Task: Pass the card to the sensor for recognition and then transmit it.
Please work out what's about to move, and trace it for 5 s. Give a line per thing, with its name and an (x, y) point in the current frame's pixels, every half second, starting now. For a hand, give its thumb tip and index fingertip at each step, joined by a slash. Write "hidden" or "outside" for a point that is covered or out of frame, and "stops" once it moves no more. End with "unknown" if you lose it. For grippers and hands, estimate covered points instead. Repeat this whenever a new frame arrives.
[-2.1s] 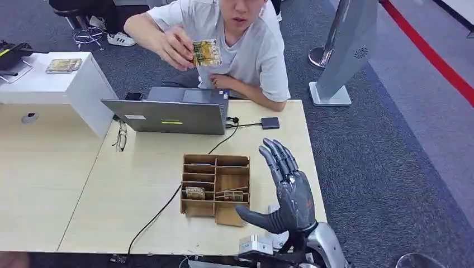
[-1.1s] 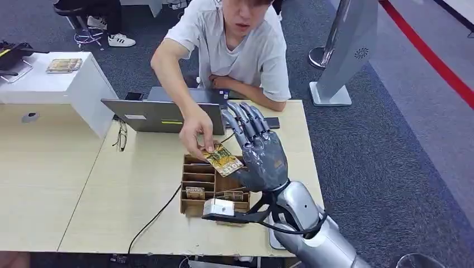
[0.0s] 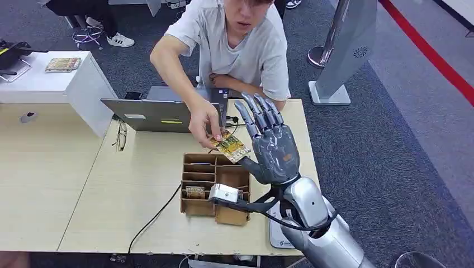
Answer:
yellow printed card: (230, 147) (234, 140) (236, 139) (232, 154) (238, 187) (251, 207) (252, 215) (256, 222) (262, 228) (269, 233) (273, 233)
five-fingered robot hand: (238, 158)/(237, 103) (242, 145)/(238, 120) (244, 139)/(239, 133) (243, 152)/(238, 147) (252, 180)/(245, 176) (260, 202)/(253, 197) (261, 210)/(254, 204) (263, 216)/(256, 211) (269, 223)/(262, 218) (277, 230)/(270, 223) (281, 230)/(276, 222)
human hand on the left: (213, 138)/(220, 139) (219, 138)/(226, 135) (200, 90)/(200, 82) (144, 49)/(139, 43) (181, 84)/(168, 78) (183, 83)/(172, 79) (199, 80)/(192, 87) (208, 80)/(201, 90) (208, 82)/(200, 93) stops
human hand on the right: (212, 74)/(210, 78) (212, 74)/(210, 78) (212, 74)/(211, 78) (217, 75)/(215, 79) (222, 78)/(220, 82) (223, 79)/(221, 83) stops

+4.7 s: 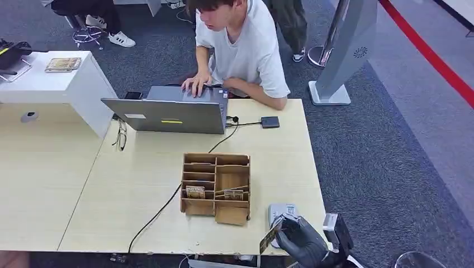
yellow printed card: (272, 235) (273, 232) (275, 230) (277, 226) (278, 223) (277, 221) (278, 220) (279, 220) (280, 220) stops
five-fingered robot hand: (279, 232)/(273, 224) (282, 229)/(277, 221) (284, 226)/(281, 217) (286, 222)/(285, 213) (287, 219)/(286, 209) (286, 217)/(286, 207) (286, 217)/(286, 207) (287, 217)/(287, 207) stops

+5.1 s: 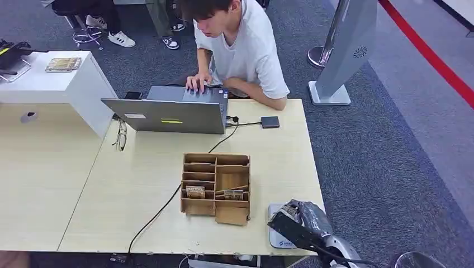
yellow printed card: (283, 218) (284, 215) (285, 213) (285, 211) (285, 210) (285, 209) (285, 209) (286, 208) (286, 207) (285, 198) (284, 181)
five-fingered robot hand: (290, 214)/(287, 204) (291, 212)/(288, 203) (292, 209)/(289, 202) (292, 207)/(290, 200) (292, 206)/(290, 199) (292, 206)/(291, 198) (292, 206)/(291, 198) (293, 205)/(292, 197) (293, 204)/(292, 197) (290, 196)/(291, 188) (289, 181)/(291, 172)
human hand on the left: (209, 81)/(202, 92) (209, 83)/(202, 93) (209, 85)/(202, 94) (209, 85)/(202, 94) (207, 85)/(199, 92) (204, 86)/(194, 90) (200, 86)/(189, 88) outside outside outside outside
human hand on the right: (226, 79)/(224, 84) (226, 79)/(224, 84) (226, 79)/(224, 84) (226, 79)/(224, 84) (226, 79)/(224, 84) (226, 79)/(223, 84) (225, 79)/(223, 84) (223, 81)/(221, 85) (220, 85)/(217, 88) (213, 87)/(209, 90) (213, 80)/(210, 87)

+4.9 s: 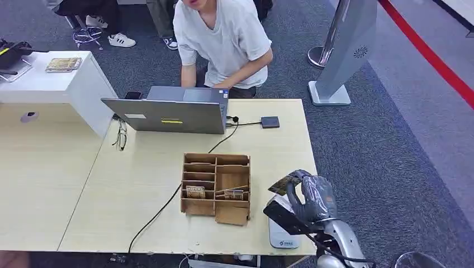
yellow printed card: (284, 184) (281, 168) (267, 153) (256, 141) (249, 134) (242, 125) (239, 105) (228, 83) hidden hidden hidden
five-fingered robot hand: (290, 184)/(292, 175) (289, 169)/(287, 161) (275, 153)/(273, 145) (263, 141)/(261, 133) (255, 135)/(252, 127) (247, 131)/(246, 117) (242, 133)/(253, 97) (251, 124)/(265, 74) (325, 69)/(304, 34) (361, 43)/(320, 18) (370, 38)/(315, 23)
human hand on the right: (212, 87)/(209, 91) (218, 53)/(215, 70) (225, 101)/(229, 113) (231, 129)/(236, 138) (235, 129)/(232, 138) (237, 123)/(229, 134) (234, 100)/(231, 110) (223, 75)/(223, 85) outside outside outside

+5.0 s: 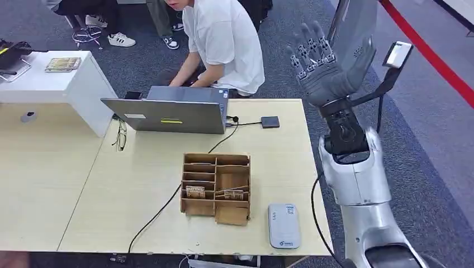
five-fingered robot hand: (370, 38)/(315, 23) (363, 50)/(312, 41) (335, 76)/(295, 53) (317, 134)/(285, 92) (300, 191)/(275, 131) (281, 221)/(265, 153) (260, 209)/(254, 150) (238, 196)/(244, 147) (237, 188)/(238, 140) (232, 185)/(230, 137) (228, 183)/(223, 136)
human hand on the left: outside (160, 76)/(156, 81) (167, 70)/(162, 74) outside outside outside outside outside outside outside outside

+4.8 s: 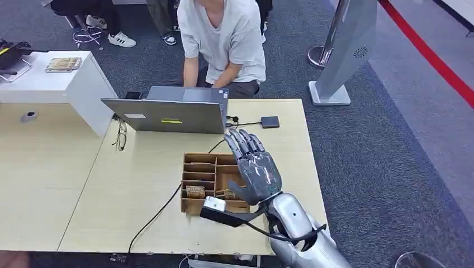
five-fingered robot hand: (230, 183)/(226, 135) (225, 184)/(218, 137) (228, 184)/(221, 138) (232, 184)/(224, 139) (235, 184)/(227, 139) (238, 181)/(230, 137) (241, 184)/(233, 141) (239, 184)/(232, 141) (234, 182)/(228, 138) (229, 180)/(223, 136) (225, 178)/(220, 133)
human hand on the right: outside outside outside outside outside outside (190, 82)/(185, 87) (211, 24)/(196, 19) (214, 17)/(201, 12) (217, 11)/(206, 6) (220, 6)/(210, 1)

